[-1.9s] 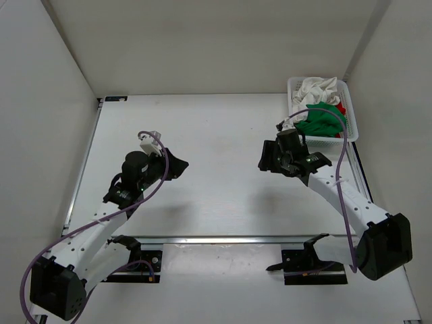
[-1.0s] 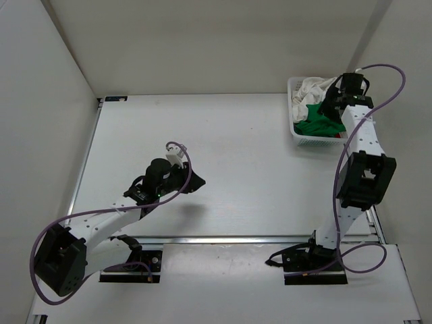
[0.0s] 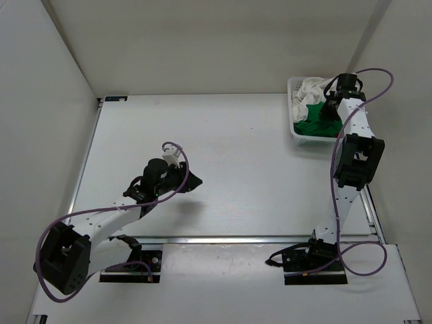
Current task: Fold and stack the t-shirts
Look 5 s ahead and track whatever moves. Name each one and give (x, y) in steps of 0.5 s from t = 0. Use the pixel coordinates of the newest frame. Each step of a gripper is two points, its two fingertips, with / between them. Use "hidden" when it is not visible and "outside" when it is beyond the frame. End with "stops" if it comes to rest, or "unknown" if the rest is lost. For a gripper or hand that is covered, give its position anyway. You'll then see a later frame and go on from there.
green t-shirt: (322, 121) (327, 110) (255, 105) (228, 160) (227, 166) (227, 166) (229, 166) (228, 163) (233, 160) stops
robot's left gripper: (199, 181)/(201, 181) (199, 180)/(201, 180) (181, 166)/(184, 165) (170, 162)/(172, 161) (169, 178)/(174, 177) (165, 188)/(175, 184) (179, 177)/(179, 177) (182, 146)/(182, 146) (178, 182)/(184, 181) (152, 177)/(159, 172) (173, 180)/(174, 179)
robot's right gripper: (322, 118)/(325, 119) (330, 84)/(331, 85) (264, 34)/(267, 33) (260, 85)/(262, 85) (247, 128)/(250, 128) (254, 193)/(264, 193) (255, 185)/(256, 185) (268, 174)/(269, 174) (282, 162)/(284, 163) (279, 167)/(281, 168) (278, 175)/(279, 175)

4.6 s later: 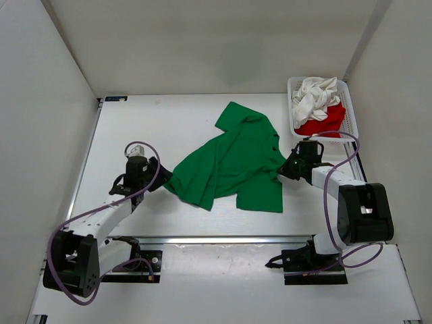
green t-shirt: (234, 159) (232, 159) (229, 159) (230, 159) (230, 159) (231, 159) (223, 157) (217, 155) stops
robot's left gripper: (162, 179)/(170, 174) (171, 173)/(171, 173) (159, 150)/(163, 146) (184, 193)/(191, 191) (190, 190)/(198, 189) (188, 161)/(188, 161) (158, 133)/(170, 129) (131, 160)/(135, 155) (142, 159)/(145, 157) (142, 157)/(142, 157) (145, 185)/(145, 185)
robot's right gripper: (278, 170)/(279, 171) (279, 173)/(280, 173) (278, 180)/(279, 181) (275, 178)/(276, 179) (274, 178)/(276, 179) (273, 179)/(275, 180) (271, 181)/(272, 182) (269, 181)/(270, 182) (269, 181)/(270, 181) (269, 180)/(270, 181) (277, 173)/(281, 176)

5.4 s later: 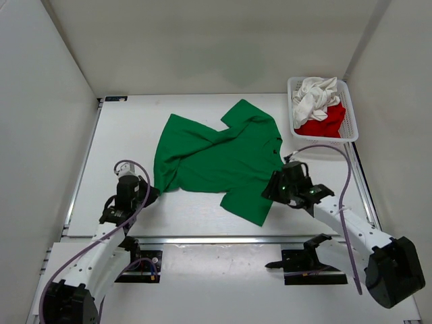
green t-shirt: (221, 159) (223, 159) (223, 159) (224, 139) (216, 142) (211, 97) (210, 80) (205, 131) (202, 153) (200, 150) (199, 147)
robot's left gripper: (157, 190)/(157, 190) (169, 194)/(169, 194) (171, 194)/(171, 194) (138, 116)/(138, 116) (108, 79)/(108, 79) (131, 80)/(131, 80) (109, 74)/(109, 74) (135, 177)/(135, 177) (132, 179)/(132, 179) (129, 180)/(129, 180) (127, 170)/(127, 170)
robot's right gripper: (263, 194)/(269, 196) (260, 220)/(266, 222) (262, 220)/(264, 221) (308, 110)/(310, 111) (307, 59)/(309, 59) (283, 62)/(284, 63) (303, 60)/(304, 61) (282, 183)/(283, 183) (280, 196)/(281, 196) (271, 157)/(273, 157) (262, 135)/(264, 135)

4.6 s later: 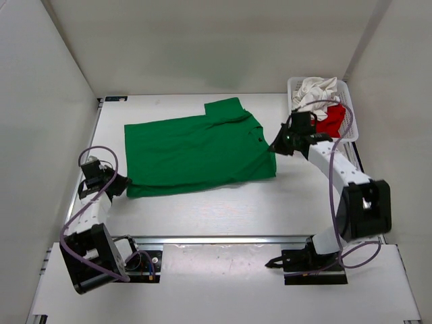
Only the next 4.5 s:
green t-shirt: (200, 148) (198, 146) (197, 144) (197, 144) (197, 144) (197, 143) (197, 143) (195, 145) (193, 146) (191, 148)
robot's left gripper: (129, 180)/(129, 180) (127, 170)/(127, 170) (122, 170)/(125, 165) (138, 193)/(142, 187) (140, 188)/(144, 182) (141, 183)/(141, 183) (139, 182)/(139, 182) (137, 180)/(137, 180) (134, 186)/(134, 186) (130, 194)/(135, 185)
robot's right gripper: (269, 149)/(271, 149) (262, 134)/(263, 135) (258, 121)/(260, 122) (272, 152)/(276, 154) (270, 154)/(275, 156) (269, 145)/(270, 146) (270, 148)/(276, 151) (271, 161)/(272, 162) (279, 185)/(280, 186) (265, 172)/(272, 175)

